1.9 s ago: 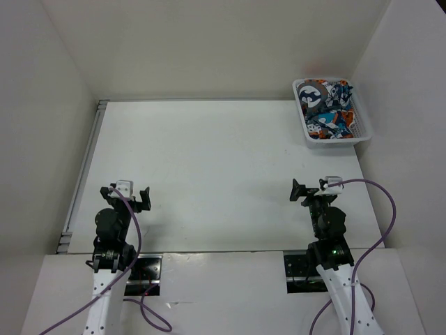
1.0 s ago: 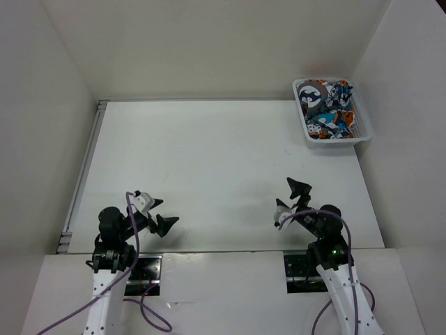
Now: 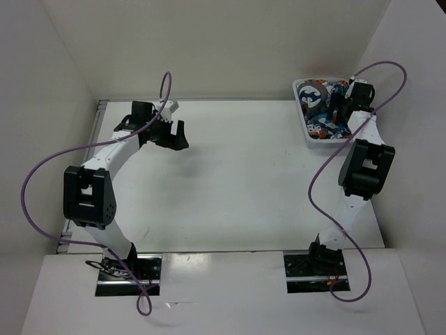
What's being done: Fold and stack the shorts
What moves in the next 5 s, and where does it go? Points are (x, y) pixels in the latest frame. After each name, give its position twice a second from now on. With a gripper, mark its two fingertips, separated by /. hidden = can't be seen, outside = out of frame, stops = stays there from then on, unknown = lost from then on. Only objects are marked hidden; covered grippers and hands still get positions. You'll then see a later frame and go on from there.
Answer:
colorful patterned shorts: (326, 110) (325, 110) (324, 108) (320, 76) (228, 112) (200, 155) (198, 160) (198, 160) (199, 155) (206, 128) (212, 126)
robot's left gripper: (171, 140)/(188, 145) (175, 143)/(191, 148) (173, 141)/(189, 147) (155, 133)/(175, 141) (131, 129)/(154, 135) (169, 163)/(186, 171) (192, 181)/(208, 193) (195, 180)/(209, 191) (199, 186)/(199, 186) (151, 99)/(151, 99) (158, 174)/(172, 181)
robot's right gripper: (330, 115)/(352, 118) (331, 128)/(332, 128) (333, 96)/(333, 96) (336, 5)/(336, 5) (253, 28)/(254, 27) (245, 148)/(258, 143) (253, 122)/(261, 121) (244, 131)/(259, 132) (246, 133)/(246, 133) (251, 69)/(251, 69) (254, 161)/(270, 148)

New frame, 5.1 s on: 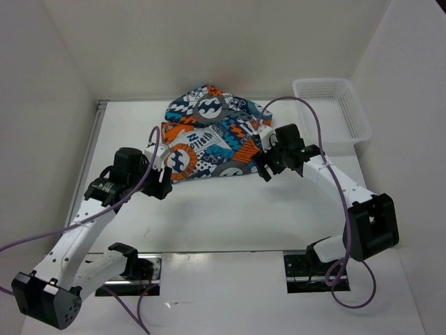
colorful patterned shorts: (212, 136) (212, 136) (212, 136) (213, 140) (214, 143) (210, 143) (208, 134) (194, 106) (169, 105) (179, 149) (200, 162)
robot's left gripper: (157, 180)/(172, 188) (162, 180)/(179, 187) (168, 178)/(183, 184) (176, 180)/(176, 180) (172, 190)/(172, 190) (163, 184)/(163, 184) (163, 182)/(163, 182) (112, 86)/(112, 86) (38, 57)/(38, 57) (128, 80)/(128, 80) (152, 106)/(152, 106)
robot's right gripper: (259, 173)/(274, 160) (262, 169)/(275, 156) (257, 165)/(270, 151) (263, 170)/(270, 153) (268, 178)/(271, 159) (269, 188)/(269, 169) (261, 171)/(261, 171) (245, 73)/(245, 73) (256, 65)/(256, 65) (253, 101)/(253, 101) (249, 121)/(249, 121)

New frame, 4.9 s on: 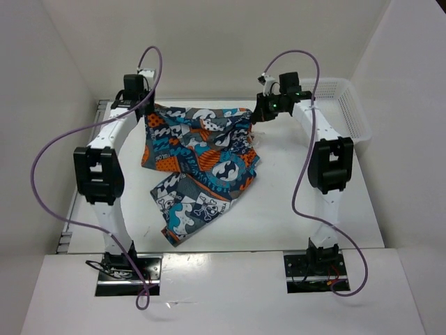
colorful patterned shorts: (200, 163) (200, 159) (199, 155) (199, 155) (199, 154) (188, 144) (187, 143) (187, 143) (187, 143) (187, 143) (191, 151)
robot's left gripper: (150, 107)/(150, 107) (142, 97)/(154, 98) (150, 148)/(164, 151) (153, 176)/(169, 179) (162, 172)/(162, 172) (145, 140)/(145, 140) (136, 132)/(153, 134) (117, 159)/(135, 158) (128, 196)/(145, 193) (136, 199)/(144, 198) (139, 199)/(139, 199)
robot's right gripper: (251, 120)/(251, 120) (240, 99)/(250, 99) (251, 129)/(261, 127) (251, 150)/(263, 147) (249, 149)/(249, 149) (236, 131)/(236, 131) (218, 130)/(224, 130) (234, 109)/(242, 106) (231, 135)/(240, 131) (232, 141)/(232, 141) (248, 164)/(248, 164)

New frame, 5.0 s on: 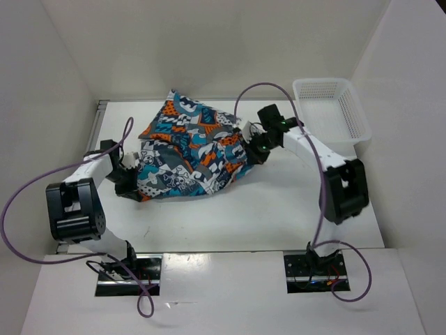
colorful patterned shorts: (191, 151) (213, 175) (215, 177) (215, 177) (212, 173) (204, 162) (202, 160) (202, 160) (202, 160) (204, 158) (207, 162)
robot's left gripper: (139, 199)/(139, 199) (141, 209)/(142, 209) (129, 207)/(139, 208) (146, 158)/(160, 160) (157, 151)/(170, 153) (153, 138)/(167, 140) (147, 148)/(161, 150) (141, 146)/(157, 148) (143, 169)/(159, 171) (154, 176)/(158, 177) (151, 171)/(156, 172)
robot's right gripper: (248, 164)/(248, 164) (268, 217)/(269, 201) (262, 164)/(274, 153) (273, 173)/(287, 163) (274, 159)/(277, 157) (247, 117)/(248, 117) (240, 131)/(255, 121) (249, 149)/(262, 136) (254, 172)/(265, 160) (259, 171)/(259, 171) (269, 197)/(270, 189)

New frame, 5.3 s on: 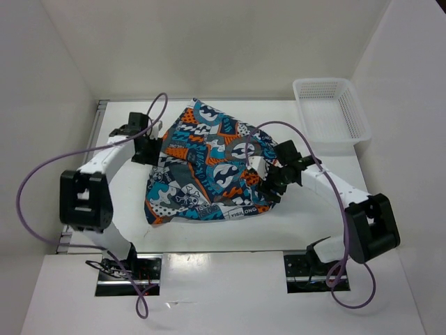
colorful patterned shorts: (210, 167) (210, 167) (210, 167) (210, 167) (212, 163) (209, 152) (208, 145) (215, 143) (222, 142) (223, 142) (215, 137)
robot's left gripper: (146, 163)/(157, 165) (144, 202)/(158, 208) (148, 215)/(161, 226) (154, 218)/(158, 221) (158, 218)/(158, 218) (155, 140)/(155, 140) (175, 101)/(175, 101) (195, 85)/(195, 85) (182, 89)/(199, 94) (149, 114)/(167, 115) (161, 129)/(177, 129)
robot's right gripper: (265, 199)/(270, 183) (266, 192)/(269, 175) (266, 201)/(266, 184) (268, 208)/(265, 193) (268, 202)/(268, 202) (259, 164)/(259, 164) (269, 158)/(269, 158) (274, 153)/(274, 153) (276, 143)/(288, 139) (273, 151)/(286, 150) (269, 155)/(271, 155)

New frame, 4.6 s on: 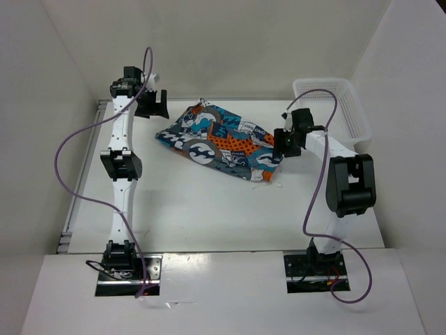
colorful patterned shorts: (223, 142) (213, 135) (213, 132) (213, 131) (213, 131) (211, 131) (210, 150) (210, 158) stops
robot's left gripper: (151, 117)/(169, 117) (159, 136)/(176, 135) (143, 137)/(161, 136) (137, 142)/(157, 142) (143, 138)/(162, 139) (153, 148)/(158, 148) (155, 172)/(155, 172) (144, 157)/(163, 159) (156, 134)/(174, 137) (163, 132)/(169, 133) (160, 129)/(160, 129)
robot's right gripper: (273, 156)/(284, 156) (268, 145)/(270, 145) (259, 126)/(276, 125) (262, 137)/(280, 134) (254, 153)/(270, 155) (260, 152)/(260, 152) (265, 160)/(265, 160) (270, 166)/(285, 166) (268, 177)/(282, 181) (267, 173)/(274, 177) (273, 172)/(273, 172)

